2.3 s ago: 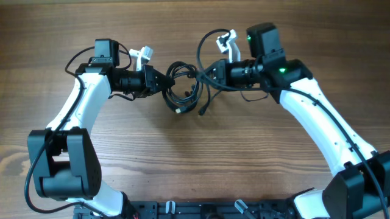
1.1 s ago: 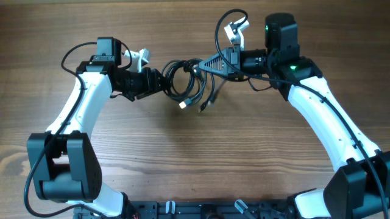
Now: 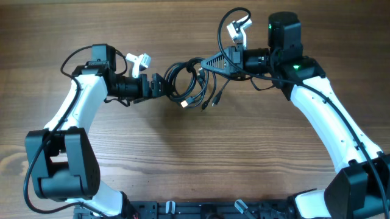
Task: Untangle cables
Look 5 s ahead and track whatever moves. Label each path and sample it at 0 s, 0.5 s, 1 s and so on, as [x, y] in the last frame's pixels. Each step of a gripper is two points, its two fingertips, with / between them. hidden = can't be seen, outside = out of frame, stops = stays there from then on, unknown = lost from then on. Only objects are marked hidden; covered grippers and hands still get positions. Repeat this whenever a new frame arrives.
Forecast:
tangled black cables: [193, 82] [204, 100] [206, 103] [192, 106] [196, 112] [196, 114] [196, 114] [197, 114] [197, 114] [194, 93] [194, 93]
robot's left gripper: [157, 94]/[173, 89] [160, 91]/[174, 87] [157, 91]/[172, 87] [144, 79]/[158, 71] [153, 75]/[168, 68] [184, 90]/[203, 90] [173, 102]/[191, 97] [176, 112]/[190, 103] [184, 109]/[184, 109] [185, 79]/[185, 79] [185, 80]/[185, 80]
robot's right gripper: [203, 64]/[203, 65] [222, 86]/[223, 87] [203, 97]/[204, 97] [175, 101]/[188, 104] [196, 88]/[211, 95] [237, 68]/[251, 79] [237, 73]/[251, 83] [237, 76]/[251, 85] [236, 76]/[251, 86] [212, 74]/[225, 80] [206, 65]/[219, 70]

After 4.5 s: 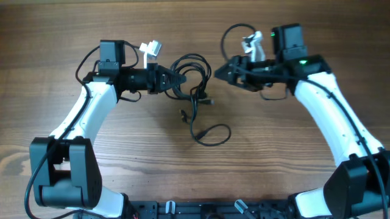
tangled black cables: [194, 93] [194, 93] [192, 94] [191, 93] [189, 101] [193, 111] [198, 116] [198, 117] [191, 120] [192, 122] [194, 100]
robot's left gripper: [185, 79]/[185, 79] [185, 80]/[185, 80] [185, 80]/[185, 80] [185, 80]/[185, 80] [176, 90]/[177, 90] [150, 95]/[166, 88] [194, 88]/[212, 92] [200, 103]/[214, 109] [193, 106]/[200, 110] [198, 109]/[203, 111] [202, 92]/[202, 92]
robot's right gripper: [212, 74]/[225, 80] [206, 65]/[219, 70] [193, 67]/[204, 68] [201, 67]/[201, 67] [250, 66]/[250, 66] [247, 77]/[249, 78] [263, 68]/[275, 74] [267, 72]/[278, 79] [262, 73]/[276, 80] [257, 74]/[271, 81] [242, 66]/[256, 71]

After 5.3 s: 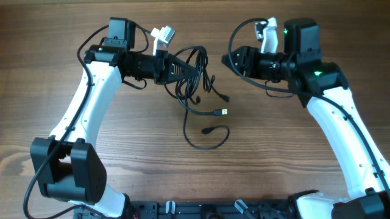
tangled black cables: [196, 88] [197, 94] [194, 92] [196, 91] [204, 82] [223, 69] [232, 65] [207, 82] [186, 104] [190, 107] [191, 105]
robot's left gripper: [196, 72]/[196, 72] [205, 78]/[205, 78] [201, 71]/[201, 71] [201, 69]/[201, 68] [202, 69]/[202, 68] [204, 70]/[204, 69] [204, 70]/[204, 70] [183, 87]/[183, 87] [150, 102]/[171, 98] [195, 100]/[209, 103] [188, 105]/[199, 112]
robot's right gripper: [223, 60]/[236, 62] [212, 61]/[224, 60] [218, 69]/[228, 66] [206, 75]/[214, 70] [204, 67]/[205, 67] [304, 28]/[304, 28] [377, 37]/[377, 37] [263, 72]/[264, 72] [243, 84]/[262, 91] [260, 79]/[278, 88] [260, 80]/[278, 88]

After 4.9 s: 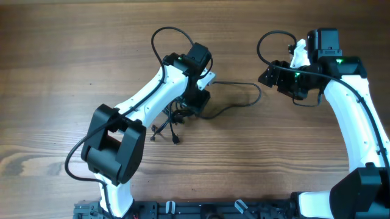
tangled black cables: [191, 107] [191, 99] [191, 91] [189, 89] [189, 73] [175, 51] [143, 44] [131, 54] [156, 78] [181, 102] [195, 107]
robot's left gripper: [189, 103]/[201, 110] [186, 122]/[194, 127] [201, 119]/[202, 120] [197, 80]/[197, 80] [197, 73]/[197, 73] [186, 28]/[186, 28] outside [149, 16]/[148, 16] [188, 84]/[189, 83] [187, 104]/[196, 100] [174, 110]/[192, 109]
robot's right gripper: [260, 80]/[278, 88] [260, 80]/[278, 88] [248, 70]/[263, 77] [215, 63]/[228, 67] [213, 73]/[223, 80] [211, 76]/[221, 82] [233, 74]/[241, 81] [236, 67]/[247, 73] [240, 61]/[254, 66] stops

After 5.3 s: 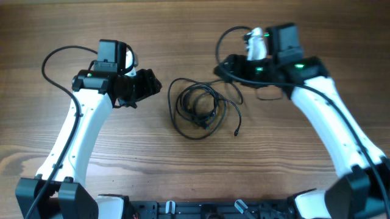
tangled black cables: [202, 107] [201, 107] [201, 104] [200, 98] [200, 92] [202, 89] [203, 87] [204, 85] [209, 85] [215, 91] [182, 90]
robot's left gripper: [143, 93]/[160, 85] [120, 88]/[134, 76] [117, 90]/[131, 77] [141, 84]/[151, 77] [161, 83]/[177, 78] [168, 90]/[176, 86] [159, 76]/[159, 76] [110, 70]/[110, 70] [70, 76]/[70, 76] [64, 69]/[64, 69] [73, 7]/[73, 7]
robot's right gripper: [213, 72]/[229, 76] [176, 94]/[190, 98] [175, 99]/[179, 100] [195, 71]/[195, 71] [189, 73]/[189, 73] [194, 67]/[194, 67] [206, 77]/[206, 77] [263, 82]/[264, 82] [281, 81]/[281, 81] [276, 76]/[276, 76] [212, 79]/[212, 79]

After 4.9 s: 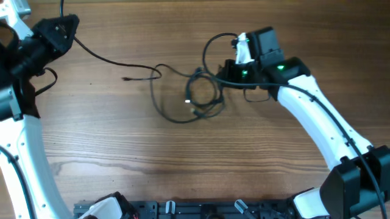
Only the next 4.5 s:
tangled black cables: [183, 89] [179, 92] [179, 93] [181, 94] [184, 97] [187, 103] [186, 105] [186, 99] [188, 91] [188, 83]
robot's left gripper: [76, 18]/[76, 18] [77, 8]/[77, 8] [136, 29]/[136, 29] [136, 28]/[136, 28] [136, 33]/[137, 23] [107, 60]/[122, 39] [101, 63]/[120, 44] [102, 63]/[120, 44] [102, 64]/[120, 45] [104, 64]/[122, 47]
robot's right gripper: [218, 77]/[218, 77] [195, 79]/[220, 82] [174, 90]/[190, 70] [154, 84]/[164, 66] [166, 65]/[167, 65] [197, 80]/[197, 79] [192, 56]/[192, 55] [177, 72]/[178, 72] [164, 44]/[164, 44] [174, 20]/[174, 20]

